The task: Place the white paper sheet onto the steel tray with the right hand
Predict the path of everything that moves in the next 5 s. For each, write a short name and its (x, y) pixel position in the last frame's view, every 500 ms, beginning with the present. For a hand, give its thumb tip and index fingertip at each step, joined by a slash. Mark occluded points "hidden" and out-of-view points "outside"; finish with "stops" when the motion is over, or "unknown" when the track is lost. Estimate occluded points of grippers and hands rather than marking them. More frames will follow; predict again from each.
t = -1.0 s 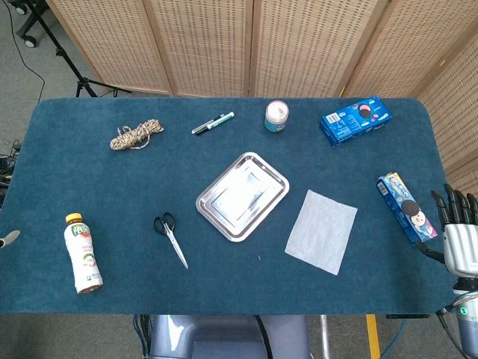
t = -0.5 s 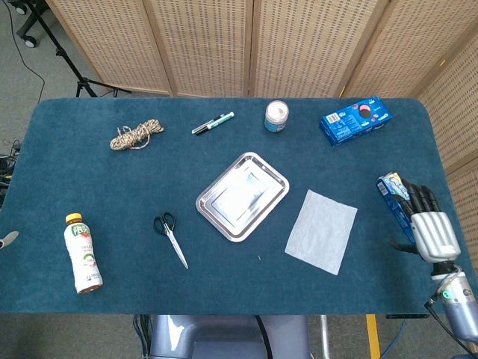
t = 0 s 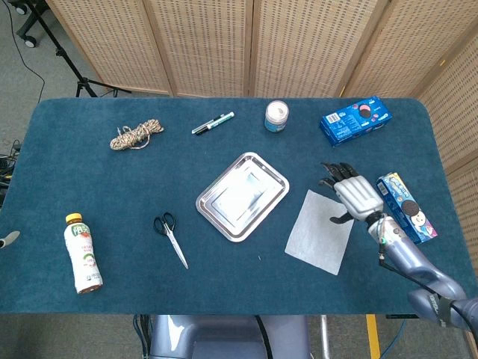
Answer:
white paper sheet: (322, 232) (322, 232) (322, 232) (322, 232) (322, 232) (321, 232) (318, 231) (310, 227) (290, 216) (268, 205) (250, 198)
right robot hand: (331, 219)/(320, 182) (308, 212)/(297, 184) (306, 210)/(297, 185) (307, 209)/(300, 187) (309, 208)/(303, 190) (309, 205)/(305, 193) (308, 204)/(305, 193) (303, 200)/(299, 190) (285, 191)/(282, 181) (266, 181)/(265, 170) (251, 175)/(251, 165)

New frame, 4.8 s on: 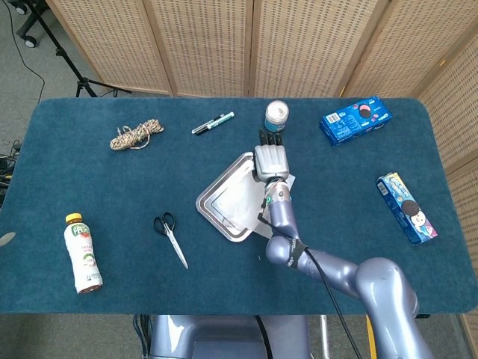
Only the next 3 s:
white paper sheet: (253, 198) (246, 198) (240, 198) stops
right robot hand: (254, 175)/(254, 165) (246, 175)/(247, 165) (241, 175)/(242, 164) (244, 172)/(245, 160) (249, 171)/(250, 150) (246, 175)/(247, 130) (238, 177)/(235, 129)

